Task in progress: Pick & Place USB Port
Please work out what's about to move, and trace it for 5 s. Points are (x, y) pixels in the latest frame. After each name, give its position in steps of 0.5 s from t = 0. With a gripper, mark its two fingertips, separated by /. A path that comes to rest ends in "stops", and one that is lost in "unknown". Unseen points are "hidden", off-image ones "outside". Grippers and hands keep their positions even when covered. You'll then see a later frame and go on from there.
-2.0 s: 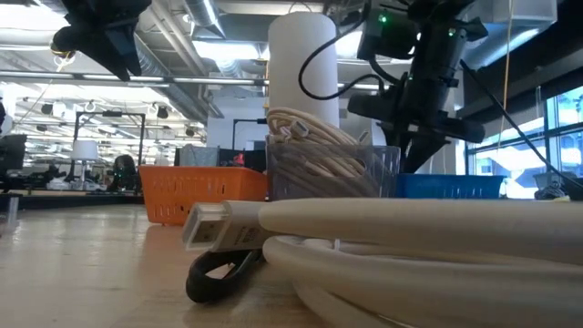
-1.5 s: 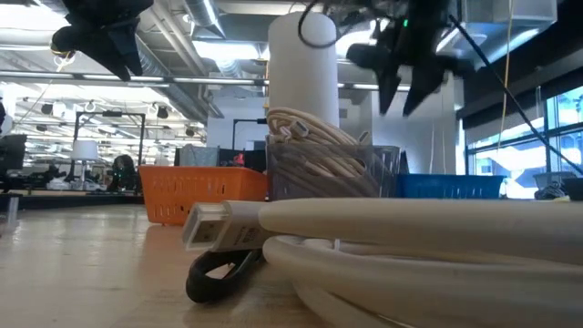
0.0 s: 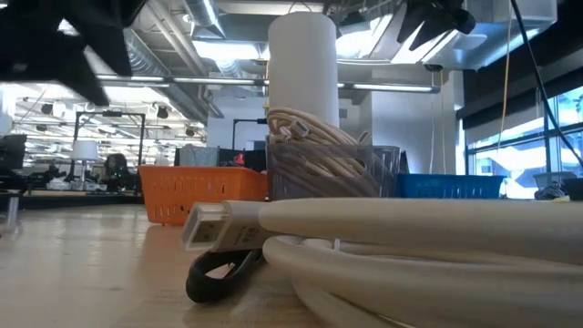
thin black coiled cable: hidden hidden hidden hidden hidden hidden hidden (197, 3) (210, 71) (211, 119) (219, 158)
robot's left gripper: (102, 103)/(121, 77) outside outside outside outside outside outside outside (236, 67)/(239, 65) (240, 124)/(243, 121) (234, 150)/(237, 148)
robot's right gripper: (399, 44)/(409, 51) (399, 44)/(409, 51) (398, 44)/(408, 51) (395, 42)/(406, 49) (394, 37)/(404, 45) (395, 37)/(404, 46) (395, 37)/(405, 46) (395, 37)/(405, 46) (395, 38)/(405, 46) (401, 64)/(412, 70) (388, 68)/(399, 75)

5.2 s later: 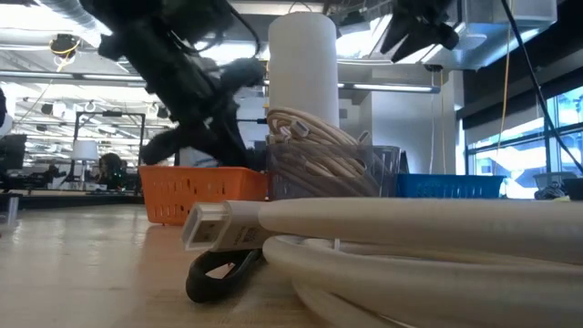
thin black coiled cable: (223, 171) (217, 190) hidden hidden hidden hidden hidden hidden hidden hidden hidden
robot's left gripper: (245, 169)/(248, 166) (249, 198)/(256, 193) (255, 122)/(269, 103) (157, 30)/(167, 6) outside outside outside outside outside outside (145, 2)/outside
robot's right gripper: (381, 54)/(392, 63) (380, 44)/(389, 52) (385, 48)/(394, 56) (399, 56)/(409, 63) (400, 57)/(409, 64) (397, 55)/(406, 62) (392, 51)/(402, 59) (389, 49)/(399, 57) (387, 48)/(397, 56) (387, 48)/(397, 56) (383, 41)/(392, 52)

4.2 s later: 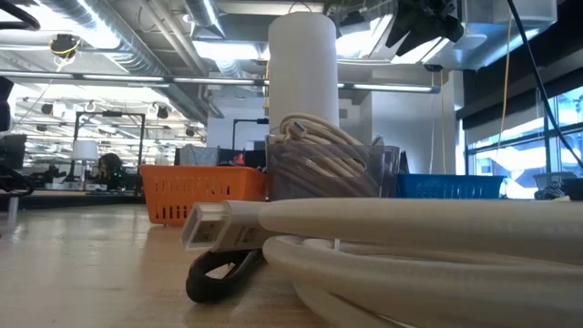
white bundled cable: hidden hidden hidden hidden hidden hidden hidden (433, 5) (433, 95) (427, 146) hidden
robot's left gripper: outside outside outside outside outside outside outside (223, 44)/(241, 33) (160, 75)/(181, 67) (157, 82)/(179, 73) (156, 83)/(178, 74)
robot's right gripper: (387, 48)/(397, 56) (390, 50)/(400, 58) outside/(365, 13) outside outside outside outside (404, 0)/(405, 3) (404, 101)/(406, 103) (411, 159)/(414, 160) (417, 193)/(420, 193)

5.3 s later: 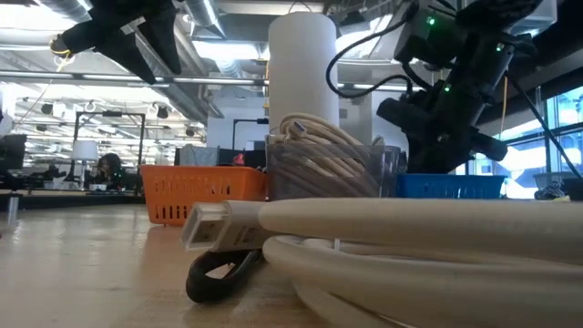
robot's left gripper: (155, 84)/(177, 75) (152, 86)/(174, 77) (154, 84)/(176, 76) (156, 84)/(176, 76) (156, 84)/(176, 76) (156, 84)/(176, 76) (178, 75)/(198, 61) outside outside outside outside
robot's right gripper: (408, 185)/(420, 189) (418, 119)/(435, 128) (513, 140)/(542, 149) (575, 176)/outside outside outside (534, 35)/(539, 37) outside outside outside outside

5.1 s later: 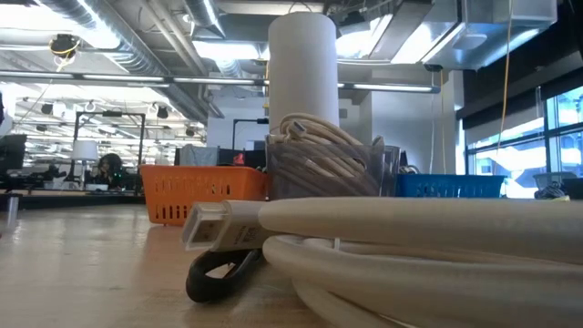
black bundled cable: hidden hidden (236, 15) (213, 119) (216, 171) (215, 189) hidden hidden hidden hidden hidden
robot's left gripper: outside outside (250, 10)/(251, 7) (227, 114)/(230, 112) (225, 181)/(228, 181) (227, 190)/(240, 188) (222, 143)/(247, 132) (191, 4)/outside outside outside outside

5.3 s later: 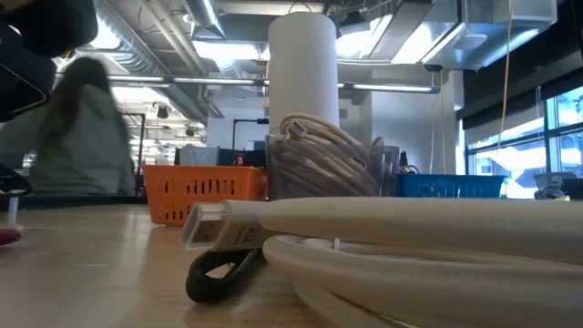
pink bundled cable: (4, 235) (60, 221) hidden hidden hidden hidden hidden hidden hidden (482, 4) (456, 74)
robot's left gripper: outside outside outside outside outside outside outside outside outside outside (182, 3)/outside
robot's right gripper: outside outside outside outside outside outside outside outside outside outside (442, 72)/(443, 74)

